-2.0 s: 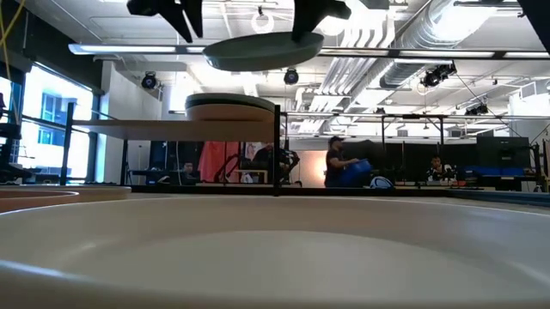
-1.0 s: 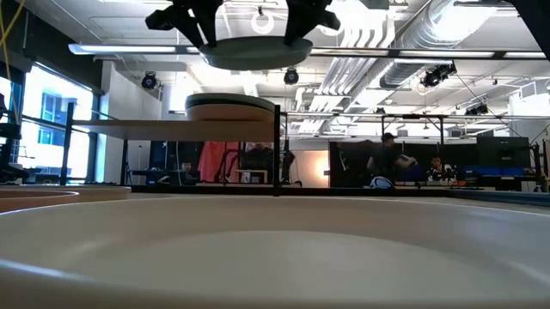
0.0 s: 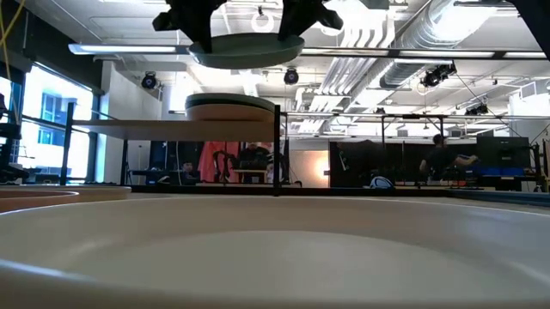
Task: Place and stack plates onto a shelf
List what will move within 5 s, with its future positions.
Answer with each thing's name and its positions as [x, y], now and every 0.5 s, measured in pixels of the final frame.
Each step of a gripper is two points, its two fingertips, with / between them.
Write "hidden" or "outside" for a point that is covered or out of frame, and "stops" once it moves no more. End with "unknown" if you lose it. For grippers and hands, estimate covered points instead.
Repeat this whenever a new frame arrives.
green plate: [247, 51] [210, 58] [188, 61] [169, 73] [177, 64] [164, 57] [151, 49] [133, 67] [131, 91] [136, 103] [139, 107]
robot's left gripper: [208, 53]/[208, 53] [175, 61]/[176, 61] [161, 58]/[161, 58] [135, 65]/[135, 65] [139, 62]/[139, 62] [126, 41]/[126, 41] [102, 22]/[102, 22] [89, 56]/[89, 56] [86, 80]/[86, 80] [95, 94]/[95, 94] [96, 100]/[97, 100]
robot's right gripper: [281, 42]/[284, 44] [278, 36]/[288, 43] [283, 41]/[291, 47] [291, 49]/[297, 55] [296, 56]/[300, 60] [300, 60]/[303, 64] [300, 60]/[303, 64] [300, 60]/[303, 64] [302, 60]/[305, 65] [304, 61]/[307, 65] [307, 62]/[310, 66]

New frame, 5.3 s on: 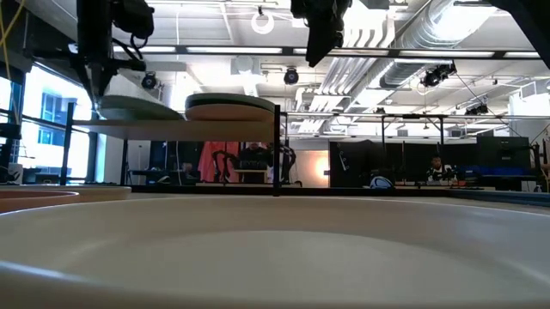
robot's left gripper: [93, 103]/[98, 104] [97, 104]/[103, 104] [101, 75]/[106, 74] [103, 48]/[106, 44] [116, 30]/[117, 25] [109, 50]/[110, 44] [72, 59]/[70, 51] outside outside [2, 183]/outside outside
robot's right gripper: [308, 62]/[310, 66] [311, 63]/[313, 67] [306, 51]/[309, 58] [305, 63]/[308, 73] [300, 85]/[304, 99] [333, 141]/[337, 152] [350, 172]/[356, 179] [338, 165]/[345, 175] stops

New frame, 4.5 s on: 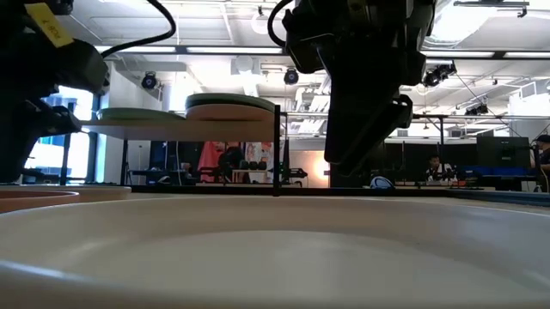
orange plate: [7, 204] [7, 204] [15, 164] [24, 123] [43, 75] [96, 57] [129, 68] [133, 67] [139, 88] [145, 102] [148, 105]
robot's left gripper: [2, 183]/outside outside outside outside [33, 110]/[33, 110] [77, 71]/[77, 71] [95, 66]/[95, 66] [89, 60]/[89, 60] [96, 76]/[97, 76] [105, 92]/[106, 92] [109, 96]/[110, 96]
robot's right gripper: [335, 164]/[343, 174] [334, 164]/[342, 174] [334, 164]/[342, 174] [327, 163]/[336, 173] [308, 166]/[317, 174] [263, 121]/[268, 131] [261, 75]/[263, 81] [272, 83]/[272, 87] [285, 94]/[284, 96] [294, 98]/[292, 100] [297, 99]/[295, 101]

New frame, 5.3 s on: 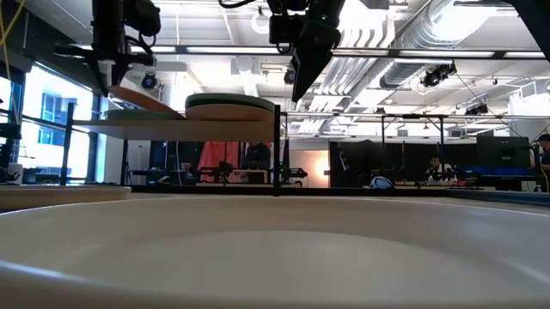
robot's left gripper: [108, 97]/[113, 97] [93, 95]/[101, 96] [123, 97]/[130, 96] [127, 113]/[133, 113] [130, 116]/[137, 116] [134, 121]/[141, 121] [144, 89]/[150, 87] [107, 63]/[111, 59] [97, 72]/[100, 64] [97, 52]/[97, 41] [107, 50]/[106, 39]
robot's right gripper: [297, 99]/[295, 101] [298, 99]/[296, 102] [297, 99]/[296, 102] [297, 99]/[296, 102] [297, 99]/[296, 102] [297, 99]/[297, 102] [297, 98]/[297, 102] [292, 77]/[297, 86] [281, 54]/[290, 69] [302, 95]/[310, 109] [331, 159]/[336, 166]

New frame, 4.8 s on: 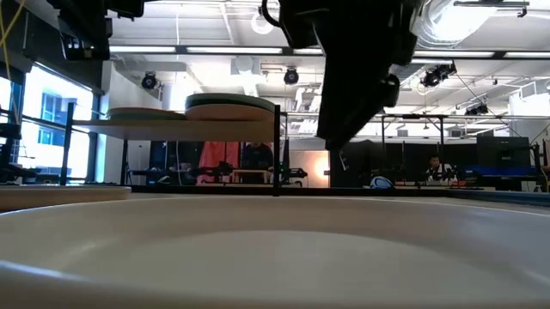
white plate: [273, 256] [273, 256] [273, 256] [273, 256] [254, 246] [206, 164] [195, 83] [194, 78] [185, 67] [178, 50] [170, 33]
robot's left gripper: [104, 49]/[103, 37] [112, 61]/[111, 50] [129, 69]/[127, 56] [134, 72]/[133, 60] [138, 75]/[137, 63] [142, 80]/[143, 69] [150, 83]/[153, 73] [151, 83]/[154, 73] [153, 84]/[156, 74] [152, 85]/[155, 76] [153, 82]/[153, 81]
robot's right gripper: [324, 139]/[330, 148] [329, 174]/[334, 181] [334, 186]/[339, 191] [340, 227]/[346, 229] [336, 223]/[337, 223] [295, 156]/[295, 156] [276, 89]/[276, 89] [271, 85]/[271, 85] [266, 83]/[266, 83] [260, 68]/[260, 68] [259, 65]/[260, 66]

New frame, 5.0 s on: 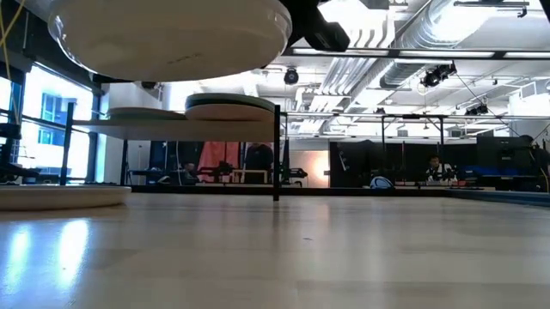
white plate: [170, 33] [119, 44] [121, 55] [159, 65] [156, 69] [146, 86] [150, 100] [150, 104] [153, 106] stops
robot's left gripper: [153, 82]/[153, 81] [119, 95]/[119, 95] [123, 81]/[123, 81] [129, 70]/[130, 69] [117, 63]/[117, 63] [107, 75]/[108, 75] [114, 93]/[115, 93] [114, 95]/[115, 95] [116, 100]/[116, 100] [118, 101]/[122, 101] [111, 100]/[119, 100]
robot's right gripper: [259, 65]/[260, 66] [252, 57]/[267, 69] [259, 59]/[271, 71] [274, 67]/[281, 76] [296, 89]/[299, 94] [308, 96]/[309, 100] stops

